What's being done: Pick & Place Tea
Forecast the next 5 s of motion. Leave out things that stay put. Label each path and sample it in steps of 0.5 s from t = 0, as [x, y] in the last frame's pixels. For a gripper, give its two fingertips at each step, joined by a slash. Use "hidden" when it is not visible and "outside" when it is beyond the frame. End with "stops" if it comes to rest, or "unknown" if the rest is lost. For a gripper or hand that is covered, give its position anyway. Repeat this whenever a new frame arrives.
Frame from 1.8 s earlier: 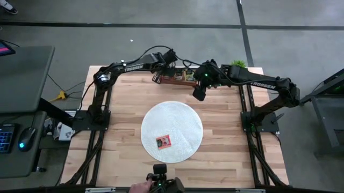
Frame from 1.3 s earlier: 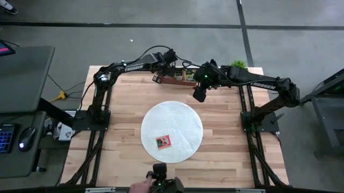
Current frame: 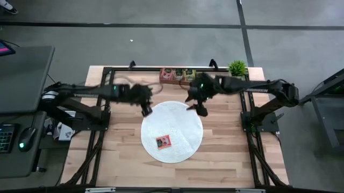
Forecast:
robot's left gripper: [151, 97]/[152, 100] [154, 125]/[156, 128] [153, 140]/[155, 143] [151, 143]/[154, 146] [151, 143]/[154, 146] [151, 143]/[153, 146] [153, 144]/[156, 147] [155, 142]/[157, 143] [157, 145]/[160, 146] [158, 144]/[161, 145] [160, 142]/[161, 142]
robot's right gripper: [187, 108]/[185, 101] [179, 127]/[177, 120] [171, 143]/[169, 136] [170, 147]/[168, 140] [168, 144]/[166, 137] stops

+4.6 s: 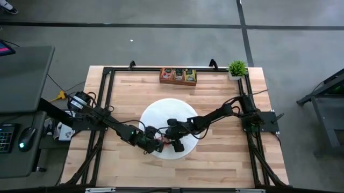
red tea packet: [162, 140] [162, 138] [163, 137] [162, 134] [160, 115] [159, 79] [161, 64] [165, 68] [167, 71] [167, 73] [166, 74]
robot's left gripper: [159, 143]/[162, 144] [161, 142]/[161, 142] [161, 141]/[161, 141] [160, 137]/[160, 137] [155, 119]/[155, 119] [155, 85]/[155, 85] [158, 64]/[158, 64] [163, 65]/[163, 65] [164, 67]/[164, 67] [163, 67]/[163, 67] [163, 70]/[163, 70]
robot's right gripper: [166, 145]/[165, 138] [166, 145]/[165, 138] [167, 141]/[165, 134] [173, 127]/[172, 119] [183, 126]/[183, 119] [194, 124]/[194, 117] [195, 105]/[197, 99] [196, 96]/[199, 91] stops

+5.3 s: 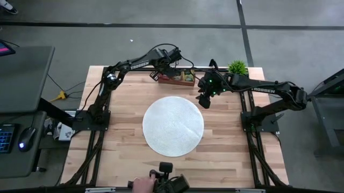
robot's left gripper: [163, 69]/[163, 69] [164, 66]/[161, 69] [167, 56]/[165, 60] [169, 59]/[168, 64] [167, 71]/[167, 71] [169, 76]/[169, 76] [168, 76]/[168, 76] [169, 80]/[169, 80] [170, 79]/[170, 79] [172, 73]/[172, 73] [169, 72]/[169, 72]
robot's right gripper: [196, 98]/[198, 92] [197, 99]/[199, 93] [199, 98]/[201, 92] [209, 87]/[212, 81] stops

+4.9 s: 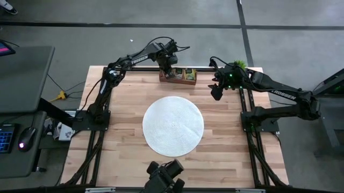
robot's left gripper: [169, 72]/[169, 72] [166, 71]/[166, 71] [166, 71]/[166, 71] [166, 69]/[166, 69] [169, 76]/[169, 76] [169, 77]/[169, 77] [173, 70]/[173, 70] [173, 62]/[173, 62] [182, 63]/[182, 63] [183, 86]/[183, 86] [147, 95]/[147, 95]
robot's right gripper: [208, 86]/[212, 80] [208, 86]/[212, 80] [208, 85]/[212, 80] [208, 85]/[212, 80] [208, 85]/[212, 80] [208, 85]/[212, 80] [208, 86]/[211, 80] [219, 82]/[222, 76] [231, 90]/[233, 86] [227, 93]/[228, 88] [228, 93]/[228, 88]

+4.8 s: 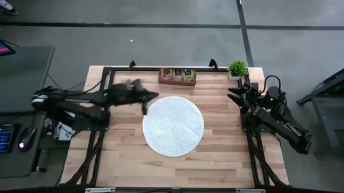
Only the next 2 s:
robot's left gripper: [161, 93]/[161, 93] [137, 97]/[137, 97] [138, 104]/[138, 104] [137, 104]/[137, 104] [135, 100]/[135, 100]
robot's right gripper: [227, 94]/[228, 89] [228, 92]/[228, 88] [230, 85]/[231, 82] [233, 81]/[232, 77] [222, 95]/[221, 90]

